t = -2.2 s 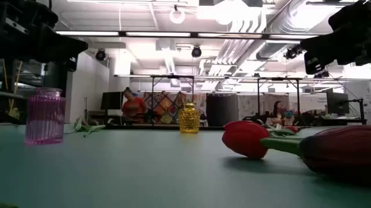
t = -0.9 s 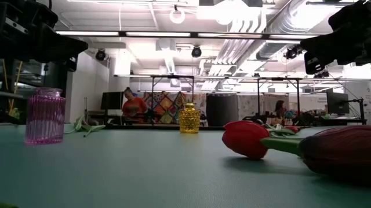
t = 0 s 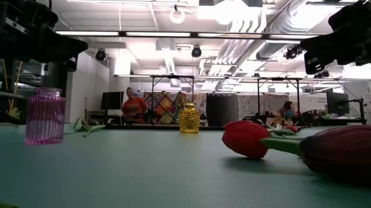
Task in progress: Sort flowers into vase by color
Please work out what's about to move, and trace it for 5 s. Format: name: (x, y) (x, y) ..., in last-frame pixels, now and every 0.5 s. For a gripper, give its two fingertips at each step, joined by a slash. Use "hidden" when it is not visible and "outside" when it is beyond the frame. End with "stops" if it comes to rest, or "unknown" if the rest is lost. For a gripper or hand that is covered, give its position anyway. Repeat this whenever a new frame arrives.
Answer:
robot's right gripper: (301, 45)/(301, 45) (301, 45)/(301, 45) (301, 45)/(301, 45) (301, 45)/(301, 45) (301, 45)/(301, 45) (300, 39)/(300, 39) (294, 3)/(294, 3) (252, 98)/(258, 101) (254, 121)/(270, 123) (252, 126)/(265, 129) (253, 134)/(264, 136)

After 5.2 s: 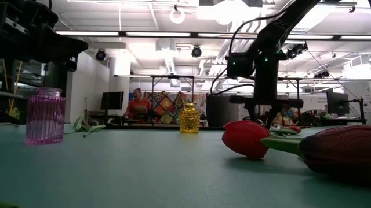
red tulip: (274, 131) (259, 116) (245, 83) hidden hidden hidden (183, 51) (183, 57) (182, 72) (182, 79) (182, 79)
tulip with pale green leaves: (268, 131) (242, 131) (216, 130) (205, 131) stops
robot's right gripper: (257, 134)/(265, 136) (258, 134)/(258, 134) (248, 87)/(248, 87) (274, 18)/(274, 18) (231, 6)/(231, 6) (188, 47)/(188, 47) (185, 62)/(185, 62) (185, 67)/(185, 67) (184, 80)/(184, 80) (188, 79)/(194, 84) (225, 74)/(229, 86)

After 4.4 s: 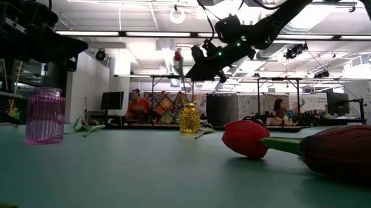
red tulip: (281, 144) (281, 144) (281, 144) (281, 144) (281, 144) (281, 144) (281, 144) (281, 144) (284, 144) (277, 56) (239, 31)
dark orange-red tulip: (342, 153) (342, 153) (342, 153) (342, 153) (342, 153) (342, 153) (342, 153) (342, 153) (341, 152) (317, 143) (311, 142)
robot's left gripper: (87, 48)/(87, 48) (87, 48)/(87, 48) (95, 35)/(95, 35) (100, 1)/(100, 1) (57, 6)/(56, 4) (84, 33)/(84, 32) (92, 38)/(92, 37) (93, 39)/(93, 38) (94, 39)/(93, 38) (97, 40)/(96, 39) (102, 36)/(101, 35)
robot's right gripper: (186, 78)/(191, 81) (212, 77)/(218, 86) (264, 62)/(266, 85) (241, 41)/(246, 66) (240, 39)/(244, 65) outside outside outside outside (323, 67)/(323, 68) (203, 19)/(204, 19)

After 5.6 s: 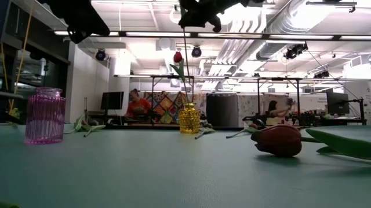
red tulip: (185, 28) (194, 47) (196, 52) (195, 56) (199, 62) (205, 68) stops
robot's left gripper: (110, 35)/(110, 34) (126, 26)/(126, 25) (127, 25)/(128, 24) (127, 25)/(128, 24) (127, 25)/(128, 25) (130, 21)/(130, 21) (134, 22)/(134, 22) (137, 17)/(137, 17) outside outside outside
robot's right gripper: (180, 25)/(180, 25) (191, 43)/(191, 43) (193, 50)/(194, 50) (192, 58)/(193, 58) (187, 57)/(192, 65) (202, 58)/(210, 67) (212, 41)/(219, 51) (220, 23)/(226, 34) outside/(238, 9) outside/(236, 19) (235, 2)/(237, 23)

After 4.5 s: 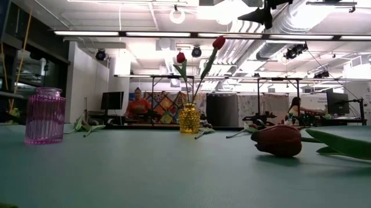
green flower stem: (7, 206) (7, 206) (23, 190) (24, 189) (42, 174) (53, 165) stops
robot's right gripper: outside/(236, 19) (235, 2)/(237, 23) outside/(238, 21) (238, 0)/(238, 22) outside/(238, 22) outside/(238, 22) outside outside outside outside outside

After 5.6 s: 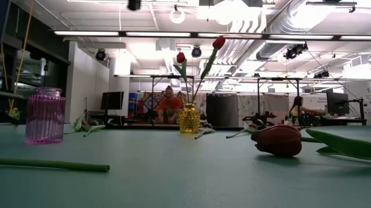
red tulip: (209, 9) (203, 17) (192, 30) (189, 39) (185, 47) (183, 58) (181, 70) (180, 74) stops
robot's left gripper: outside (142, 23)/(149, 14) (150, 17)/(152, 5) (142, 10)/(144, 0) (140, 3)/outside stops
robot's right gripper: outside outside (192, 18)/(192, 18) (183, 47)/(183, 47) (184, 51)/(184, 51) (180, 51)/(188, 57) (184, 18)/(195, 29) outside/(226, 14) outside outside outside

